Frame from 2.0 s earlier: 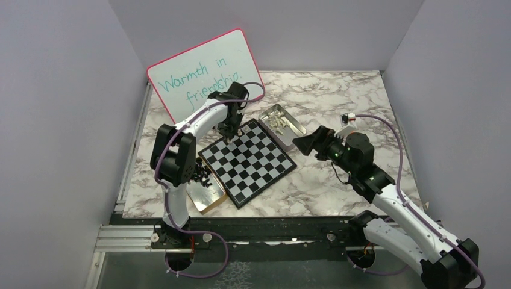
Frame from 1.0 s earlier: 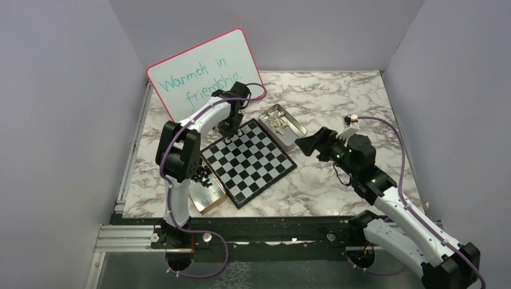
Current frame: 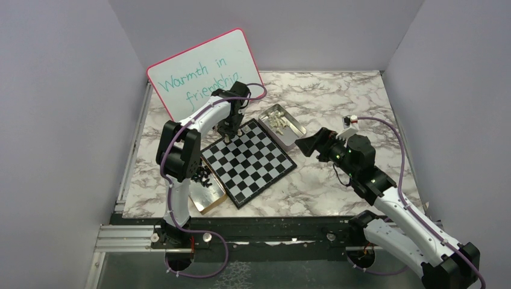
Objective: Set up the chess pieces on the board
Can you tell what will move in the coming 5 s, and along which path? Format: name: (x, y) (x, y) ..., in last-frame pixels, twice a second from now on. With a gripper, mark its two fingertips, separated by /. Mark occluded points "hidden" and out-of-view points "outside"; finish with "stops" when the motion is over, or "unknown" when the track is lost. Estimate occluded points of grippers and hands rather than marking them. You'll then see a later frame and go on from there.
robot's left gripper: (225, 138)/(229, 139) (226, 138)/(229, 139) (229, 134)/(231, 134) (230, 135)/(232, 135) (230, 135)/(232, 135) (231, 135)/(232, 135) (231, 135)/(233, 136) (231, 135)/(234, 136) (231, 135)/(234, 137) (230, 134)/(236, 137) (233, 123)/(244, 127)

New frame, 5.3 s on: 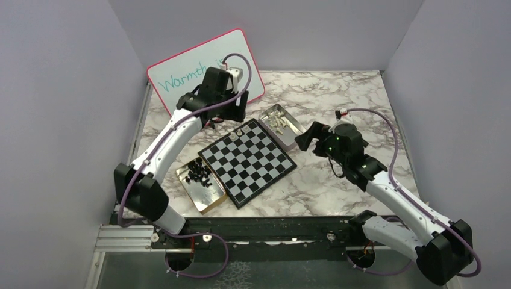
white chess piece: (283, 124) (283, 124) (283, 124) (283, 124) hidden hidden hidden hidden (263, 135) hidden hidden
robot's left gripper: (225, 111)/(244, 116) (209, 137)/(232, 141) (208, 134)/(231, 139) (208, 134)/(231, 138) (208, 134)/(231, 138) (209, 134)/(231, 139) (219, 135)/(238, 137) (248, 127)/(258, 127) (257, 135)/(263, 134) (261, 137)/(263, 136) (258, 139)/(259, 139)
robot's right gripper: (297, 137)/(317, 142) (292, 122)/(304, 122) (284, 120)/(290, 118) (281, 120)/(286, 118) (282, 126)/(286, 125) (287, 130)/(291, 128) (284, 125)/(288, 123) (263, 138)/(266, 134) (261, 139)/(264, 135) (261, 141)/(263, 137) (259, 146)/(265, 135)

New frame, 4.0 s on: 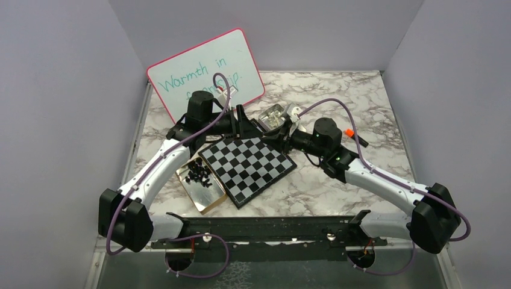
robot's left gripper: (256, 135)/(263, 134) (261, 137)/(263, 136) (259, 139)/(260, 138) (236, 136)/(238, 136) (222, 137)/(224, 137) (225, 138)/(227, 138) stops
robot's right gripper: (261, 139)/(264, 135) (261, 140)/(263, 137) (259, 145)/(265, 136) (265, 152)/(278, 134) (270, 151)/(284, 133) stops

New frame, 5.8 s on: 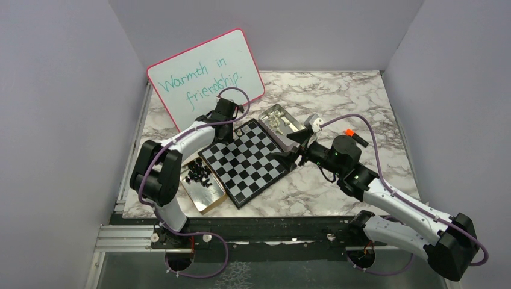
robot's left gripper: (225, 140)/(228, 140) (225, 140)/(229, 141) (225, 141)/(229, 141) (225, 141)/(230, 142) (225, 142)/(231, 142) (226, 141)/(231, 141) (224, 141)/(233, 141) (222, 128)/(236, 128) (209, 127)/(233, 130) (204, 133)/(227, 137) (202, 132)/(226, 137)
robot's right gripper: (271, 153)/(286, 135) (271, 153)/(286, 135) (271, 153)/(286, 135) (272, 154)/(286, 136) (272, 154)/(286, 136) (272, 154)/(286, 136) (272, 154)/(287, 136) (273, 143)/(291, 132) (272, 122)/(290, 117) (284, 116)/(293, 117) (282, 112)/(290, 118)

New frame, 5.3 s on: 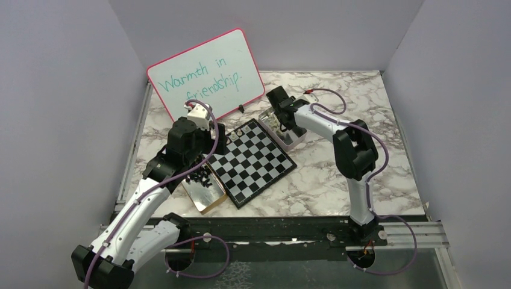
white chess piece: (279, 129) (279, 131) (279, 131) (279, 131) hidden hidden hidden hidden (262, 136) stops
robot's left gripper: (202, 132)/(226, 137) (203, 132)/(227, 137) (203, 132)/(227, 138) (204, 132)/(228, 138) (204, 132)/(228, 138) (201, 133)/(226, 138) (210, 136)/(231, 139) (236, 118)/(249, 118) (253, 129)/(260, 129) (257, 131)/(263, 131) (260, 133)/(263, 133)
robot's right gripper: (283, 115)/(290, 122) (283, 117)/(288, 125) (284, 119)/(288, 126) (286, 121)/(289, 125) (285, 122)/(287, 124) (281, 120)/(284, 121) (278, 119)/(281, 118) (264, 134)/(265, 131) (261, 137)/(262, 134) stops

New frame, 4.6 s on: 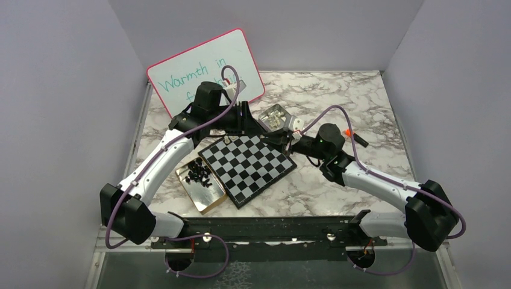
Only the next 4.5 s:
robot's left gripper: (257, 132)/(263, 132) (261, 133)/(263, 133) (259, 133)/(259, 133) (243, 118)/(243, 118) (255, 122)/(255, 122) (256, 125)/(256, 125) (258, 126)/(258, 126) (258, 128)/(258, 128) (255, 128)/(258, 129) (254, 123)/(261, 125)
robot's right gripper: (260, 138)/(262, 135) (260, 140)/(261, 137) (258, 148)/(263, 133) (268, 152)/(280, 132) (282, 150)/(299, 136) (288, 152)/(305, 139) stops

